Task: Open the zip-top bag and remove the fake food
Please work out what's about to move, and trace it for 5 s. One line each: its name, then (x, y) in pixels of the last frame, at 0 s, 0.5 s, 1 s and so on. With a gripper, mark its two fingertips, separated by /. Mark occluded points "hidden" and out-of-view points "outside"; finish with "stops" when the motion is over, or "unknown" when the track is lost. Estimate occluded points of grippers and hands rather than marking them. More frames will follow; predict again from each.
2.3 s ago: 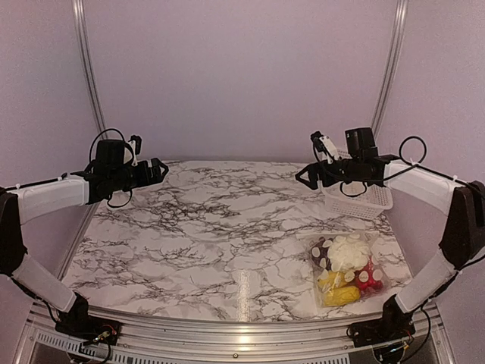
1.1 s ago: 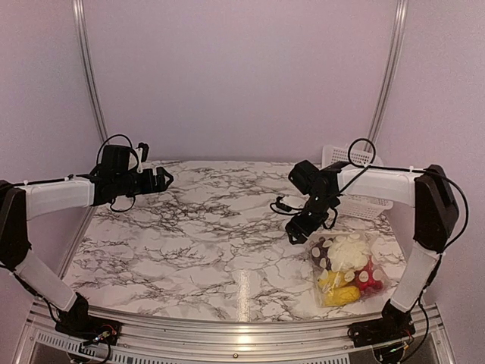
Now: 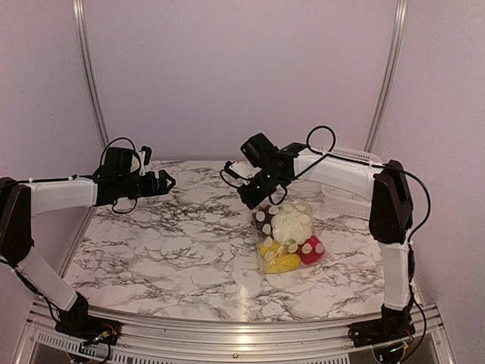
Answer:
clear zip-top bag with white dots: (286, 237) (244, 223) (244, 223) (244, 223) (244, 220) (238, 217) (231, 219) (228, 220) (226, 222) (223, 224) (221, 226)
bunch of purple grapes: (265, 220) (219, 212) (219, 212) (220, 211) (223, 206) (221, 203) (213, 207) (209, 210) (207, 212) (204, 215) (202, 216)
orange toy pumpkin: hidden hidden hidden hidden hidden (249, 209) (246, 210) (244, 212) (242, 212) (238, 213) (237, 214)
white toy cauliflower with green leaves: (292, 226) (240, 210) (240, 210) (241, 210) (245, 212) (240, 221) (232, 230) (228, 232) (226, 234) (221, 237) (218, 239)
red toy pepper: (310, 249) (266, 229) (266, 229) (267, 230) (267, 233) (263, 236) (257, 238) (253, 239) (252, 238) stops
yellow toy corn: (282, 263) (240, 244) (239, 244) (240, 245) (239, 246) (230, 246) (222, 247) (219, 247) (216, 248) (213, 249) (211, 249)
smooth yellow toy fruit: (272, 249) (231, 232) (230, 232) (230, 232) (229, 234) (219, 234) (210, 236) (207, 237) hidden hidden hidden
robot's left gripper: (153, 187)/(175, 183) (149, 195)/(167, 185) (175, 194)/(188, 183) (206, 204)/(215, 195) (215, 195)/(215, 195) (213, 178)/(213, 178) (206, 186)/(206, 186) (203, 189)/(203, 189) (194, 172)/(200, 185) (199, 164)/(206, 183) (221, 184)/(224, 198)
robot's right gripper: (244, 203)/(244, 203) (199, 189)/(209, 182) (238, 159)/(259, 150) (266, 153)/(288, 145) (275, 160)/(295, 156) (275, 158)/(289, 148) (272, 179)/(278, 165) (261, 209)/(264, 201) (256, 200)/(256, 200) (237, 199)/(237, 199) (236, 200)/(237, 200)

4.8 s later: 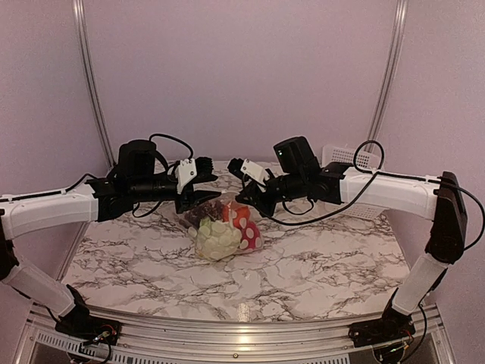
clear zip-top bag with white dots: (221, 226) (221, 226) (222, 226) (227, 225) (234, 215) (233, 203) (231, 208) (230, 210) (230, 210) (230, 210) (221, 208)
bunch of purple grapes: (202, 216) (202, 216) (206, 215) (212, 213) (220, 205) (222, 196) (220, 206) (220, 208) (220, 208) (220, 208) (210, 210)
orange toy pumpkin: (236, 214) (237, 214) (239, 215) (244, 216) (255, 209) (253, 197) (251, 208) (252, 211) (252, 211) (252, 211) (230, 197)
white toy cauliflower with green leaves: (218, 239) (218, 239) (219, 239) (222, 238) (232, 228) (236, 218) (236, 228) (236, 230) (236, 230) (236, 230) (232, 222)
red toy pepper: (249, 237) (249, 237) (249, 238) (252, 240) (261, 233) (261, 218) (258, 224) (259, 227) (259, 227) (259, 227) hidden
yellow toy corn: (211, 249) (211, 249) (212, 249) (215, 248) (223, 240) (224, 227) (223, 235) (224, 236) (224, 236) (224, 236) (215, 235)
robot's left gripper: (217, 179)/(220, 195) (227, 184)/(228, 194) (227, 191)/(227, 194) (217, 190)/(218, 193) (189, 180)/(190, 183) (186, 179)/(187, 182) (195, 189)/(201, 203) (192, 144)/(206, 168) (220, 162)/(225, 180) (232, 178)/(232, 180) (213, 177)/(213, 178)
robot's right gripper: (236, 201)/(236, 200) (238, 201)/(238, 201) (239, 201)/(239, 200) (248, 200)/(248, 200) (267, 189)/(267, 189) (261, 178)/(261, 178) (250, 195)/(250, 195) (253, 200)/(253, 199) (254, 201)/(254, 201) (254, 200)/(254, 200) (238, 185)/(238, 185)

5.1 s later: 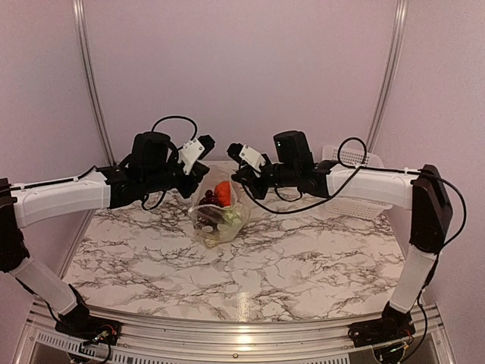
clear zip-top bag with white dots: (218, 207) (201, 194) (200, 205) (201, 204) (206, 203) (217, 199) (222, 203) stops
bunch of purple grapes: (208, 210) (189, 197) (189, 208) (192, 208) (198, 207) (208, 203) (213, 210) (216, 212) stops
orange toy pumpkin: (225, 193) (208, 182) (210, 196) (212, 196) (215, 195) (220, 190) (225, 194) stops
white toy cauliflower with green leaves: (231, 221) (211, 207) (211, 221) (214, 221) (219, 219) (229, 214) (235, 220) stops
red toy pepper: hidden (221, 190) (220, 203) hidden hidden hidden hidden hidden hidden hidden hidden
yellow toy corn: (213, 235) (193, 217) (186, 228) (186, 227) (190, 226) (198, 225) (201, 227) stops
smooth yellow toy fruit: hidden hidden hidden (180, 218) (183, 217) (193, 217) (196, 216) stops
robot's left gripper: (208, 170)/(208, 171) (195, 163)/(196, 163) (205, 170)/(205, 170) (210, 167)/(210, 167) (211, 167)/(211, 167) (196, 161)/(196, 162) (216, 168)/(217, 168) (223, 170)/(223, 170) stops
robot's right gripper: (232, 179)/(232, 179) (206, 174)/(206, 172) (227, 183)/(235, 173) (227, 190)/(235, 186) (225, 198)/(226, 198) (250, 187)/(250, 187) (252, 194)/(258, 190) (233, 189)/(237, 185) (224, 194)/(229, 191) (217, 195)/(221, 193) (216, 201)/(218, 199)

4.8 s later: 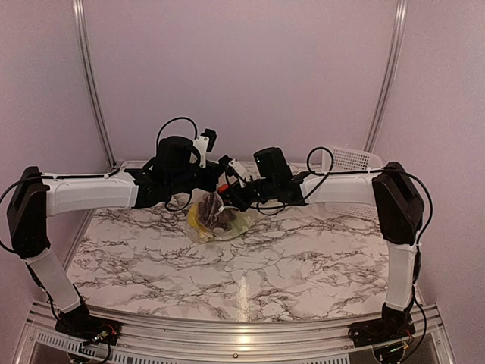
bunch of purple grapes: (216, 212) (217, 213) (221, 203) (224, 187) (229, 168) (270, 158) (325, 160) (347, 165) (343, 168) stops
robot's left gripper: (223, 170)/(223, 170) (220, 172)/(220, 172) (210, 168)/(211, 168) (206, 166)/(206, 166) (205, 171)/(205, 171) (199, 170)/(199, 170) (199, 170)/(200, 170) (199, 170)/(200, 170) (199, 170)/(200, 170) (200, 170)/(201, 170) (204, 172)/(205, 172)
robot's right gripper: (216, 202)/(221, 197) (219, 202)/(219, 202) (223, 188)/(223, 187) (229, 171)/(229, 171) (232, 144)/(232, 144) (280, 105)/(280, 105) (340, 120)/(340, 120) (349, 146)/(350, 146) (339, 154)/(341, 155) (334, 142)/(344, 143) (281, 137)/(290, 132)

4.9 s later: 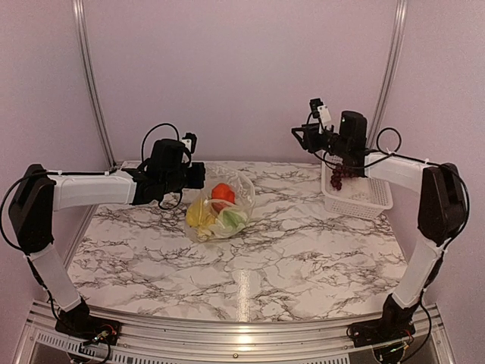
orange toy pumpkin: (223, 196) (225, 197) (226, 197) (227, 197) (229, 195) (229, 195) (227, 192) (229, 192) (252, 165) (333, 146) (356, 169)
robot's left gripper: (203, 171)/(204, 171) (209, 175)/(210, 175) (211, 176)/(212, 176) (213, 178)/(213, 178) (215, 180)/(216, 180) (215, 180)/(215, 180) (213, 178)/(214, 178) (212, 176)/(212, 176) stops
robot's right gripper: (293, 131)/(302, 128) (239, 168)/(245, 161) (225, 202)/(230, 194) (223, 202)/(235, 190) (219, 200)/(238, 189) (220, 197)/(234, 189) (223, 196)/(236, 187) (229, 198)/(239, 190) (251, 170)/(259, 164) (324, 144)/(337, 145) (350, 170)/(364, 173)

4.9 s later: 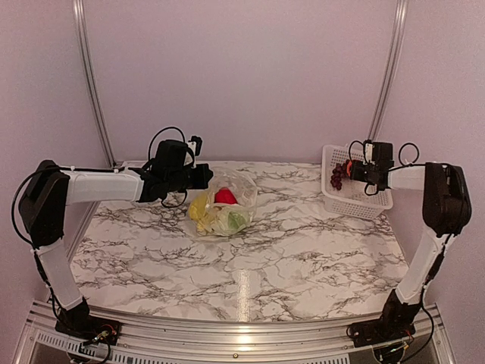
orange toy pumpkin: (356, 169) hidden (365, 183) (366, 183) hidden hidden hidden hidden hidden hidden hidden
red toy pepper: (225, 199) (225, 199) (225, 199) (226, 199) (227, 199) (228, 200) (229, 201) (231, 203) (234, 203) stops
smooth yellow toy fruit: (198, 206) (198, 206) (198, 206) (199, 206) (200, 206) (202, 206) (203, 206) (204, 206) (206, 206) stops
robot's left gripper: (211, 175)/(211, 175) (210, 175)/(211, 175) (210, 175)/(211, 175) (212, 176)/(213, 176) (217, 177)/(217, 177) (219, 177)/(219, 177) (221, 180)/(221, 180) (216, 180)/(221, 179) (186, 180)/(197, 175) (187, 207)/(199, 202) (187, 213)/(193, 210)
robot's right gripper: (350, 168)/(364, 171) (354, 172)/(369, 174) (349, 166)/(367, 167) (291, 148)/(305, 142) (241, 168)/(249, 157) (230, 207)/(236, 197) (226, 224)/(235, 209) (229, 222)/(233, 215) (231, 223)/(235, 217) stops

